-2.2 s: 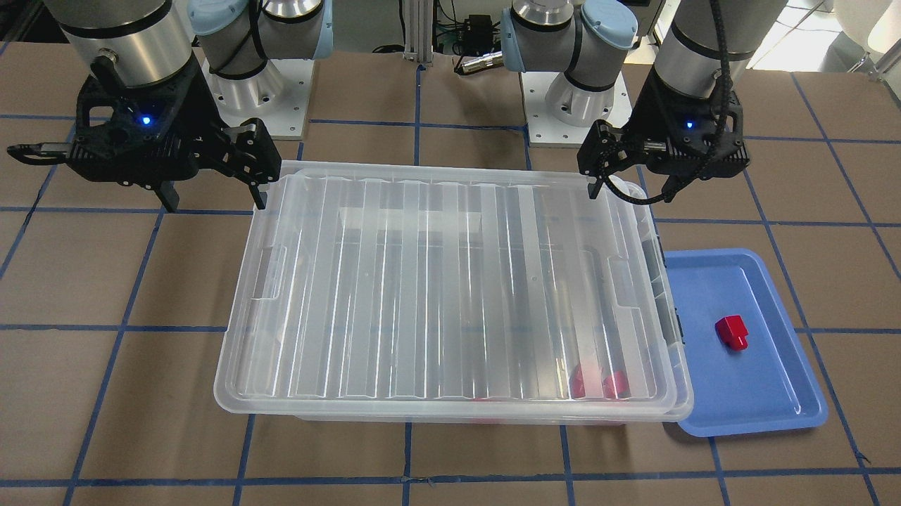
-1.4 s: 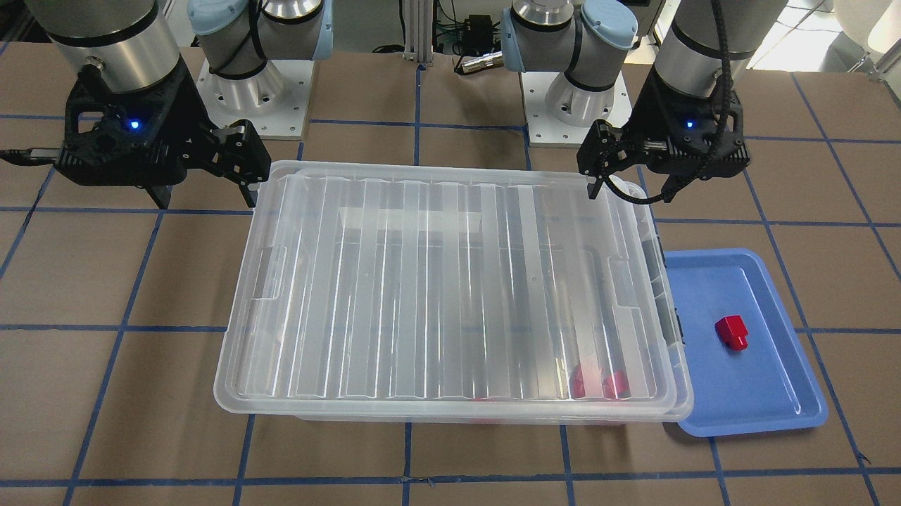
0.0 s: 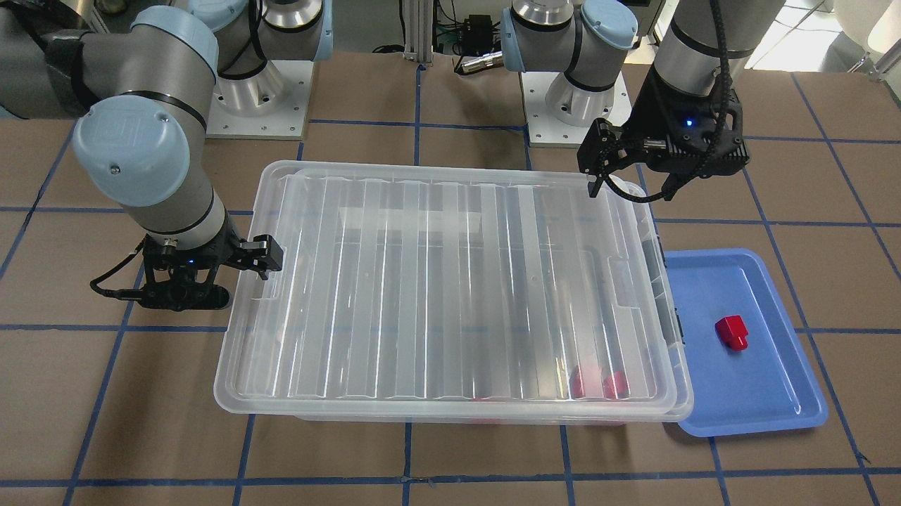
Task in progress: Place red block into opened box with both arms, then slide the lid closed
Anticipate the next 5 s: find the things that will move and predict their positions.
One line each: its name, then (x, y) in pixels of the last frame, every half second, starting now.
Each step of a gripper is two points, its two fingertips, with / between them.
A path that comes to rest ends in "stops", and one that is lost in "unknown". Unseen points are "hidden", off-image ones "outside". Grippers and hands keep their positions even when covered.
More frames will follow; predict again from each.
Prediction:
clear plastic box lid: (450, 287) (428, 287) (404, 287) (376, 289) (354, 291) (331, 293) (324, 294) stops
robot's left gripper: (661, 198)/(594, 195) (662, 197)/(595, 194) (664, 195)/(596, 192) (664, 195)/(597, 191) (666, 194)/(597, 190) (666, 194)/(598, 190) (665, 195)/(597, 191) (664, 196)/(597, 193) (664, 197)/(596, 193) (666, 195)/(598, 191) (715, 194)/(650, 196)
robot's right gripper: (263, 271)/(198, 270) (239, 279)/(174, 276) (213, 288)/(147, 282) (187, 288)/(120, 280) (155, 286)/(86, 277) (127, 279)/(57, 270) (124, 277)/(54, 269) (130, 276)/(60, 273) (133, 275)/(62, 277) (118, 260)/(41, 263) (175, 216)/(93, 217)

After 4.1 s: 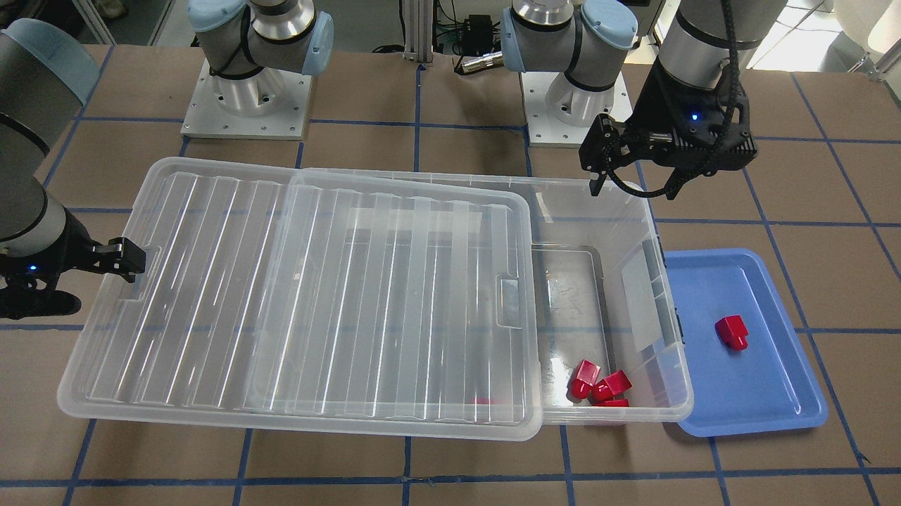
red block: (732, 332) (732, 332) (732, 332) (732, 332) (732, 332) (732, 332) (741, 328) (759, 320) (777, 312) (681, 289) (630, 293)
robot's left gripper: (664, 196)/(596, 193) (668, 193)/(600, 190) (743, 204)/(681, 207) (793, 261)/(744, 265) (781, 308)/(737, 312) (753, 326)/(712, 329) (739, 330)/(712, 332) (749, 327)/(732, 327) (772, 297)/(751, 296) (662, 279)/(640, 278) (612, 287)/(591, 286)
robot's right gripper: (129, 275)/(57, 277) (117, 246)/(38, 249) (213, 213)/(132, 210) (249, 216)/(172, 208) (249, 222)/(172, 214) stops

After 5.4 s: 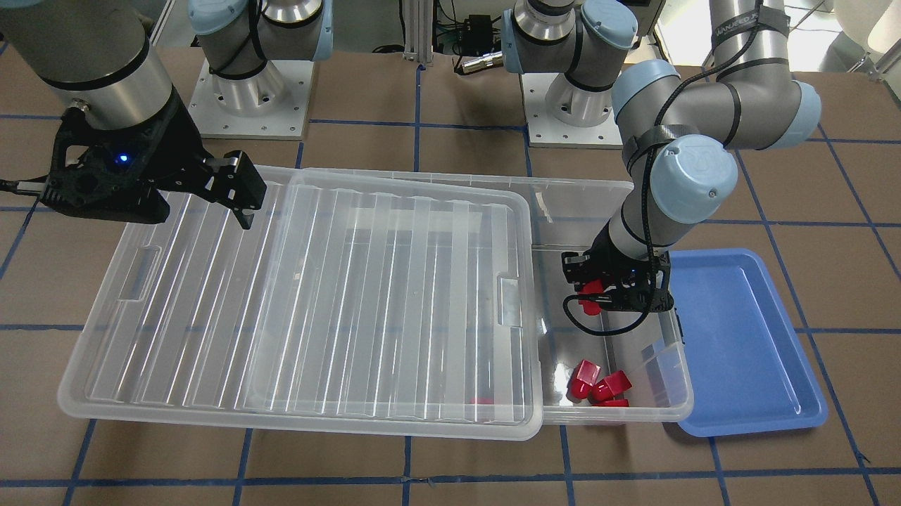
clear plastic box lid: (322, 294) (322, 294) (322, 294) (322, 294) (322, 294) (322, 294) (344, 295) (390, 298) (433, 300) (445, 301) (445, 301)
red block: (591, 295) (583, 297) (576, 299) (568, 301) stops
robot's left gripper: (597, 292)/(578, 291) (584, 302)/(566, 302) (584, 301)/(560, 302) (624, 289)/(569, 291) (641, 222)/(577, 221) (658, 199)/(591, 197) (659, 193)/(592, 190) (658, 193)/(592, 191) (659, 191)/(592, 189) (659, 186)/(592, 183) (659, 184)/(592, 182)
robot's right gripper: (246, 222)/(169, 215) (225, 225)/(147, 220) (132, 233)/(52, 229) (73, 236)/outside (56, 249)/outside (93, 259)/(26, 258) (145, 275)/(79, 280) (195, 287)/(129, 296) (230, 295)/(165, 308) (234, 297)/(169, 309) (236, 267)/(162, 273)

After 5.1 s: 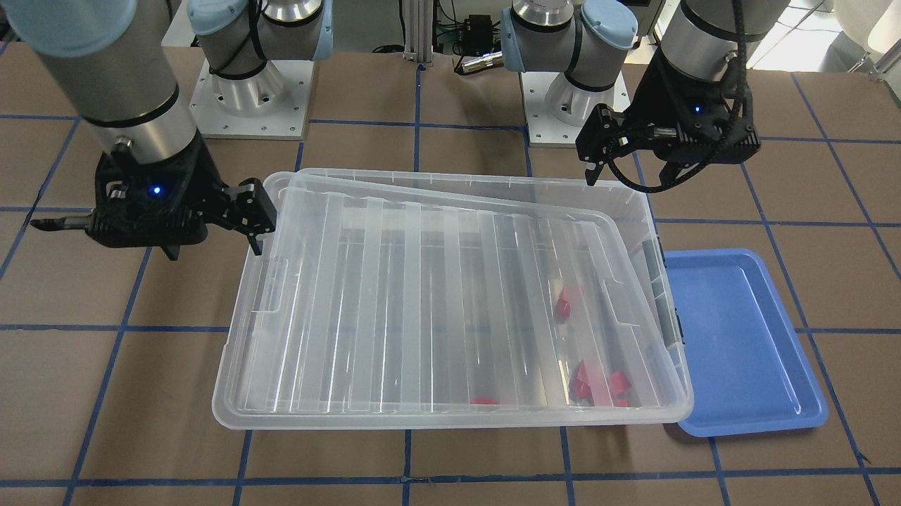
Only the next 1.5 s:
robot's right gripper: (251, 253)/(175, 257) (274, 218)/(197, 220) (274, 197)/(197, 199) (273, 198)/(196, 199)

